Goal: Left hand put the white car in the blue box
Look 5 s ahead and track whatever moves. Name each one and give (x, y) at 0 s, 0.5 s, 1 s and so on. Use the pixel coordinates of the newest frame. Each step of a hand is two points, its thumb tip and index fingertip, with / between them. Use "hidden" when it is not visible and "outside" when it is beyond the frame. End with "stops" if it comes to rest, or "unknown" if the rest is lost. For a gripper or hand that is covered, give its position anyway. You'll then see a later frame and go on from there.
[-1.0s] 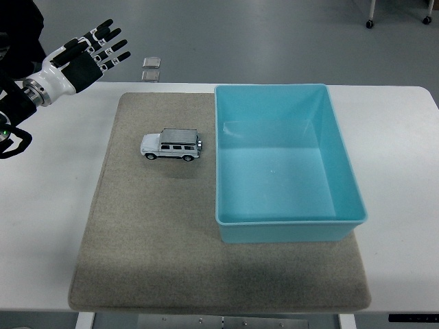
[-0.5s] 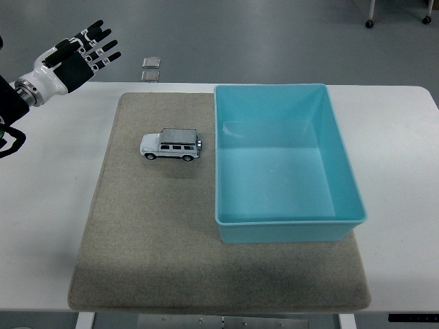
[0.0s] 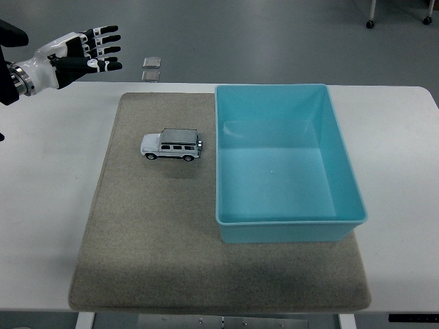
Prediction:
white toy car: (171, 145) (171, 145) (171, 145) (171, 145) (170, 145) (158, 87) (229, 96) (269, 151) (266, 175) stops
black and white robot hand: (121, 66)/(117, 28) (133, 123)/(152, 68) (163, 161)/(189, 115) (171, 160)/(191, 130) (174, 154)/(190, 130) (161, 99)/(177, 72) (229, 107)/(252, 81) (267, 158)/(288, 135) (264, 132)/(293, 73) (200, 40)/(197, 2) (114, 39)/(138, 9)

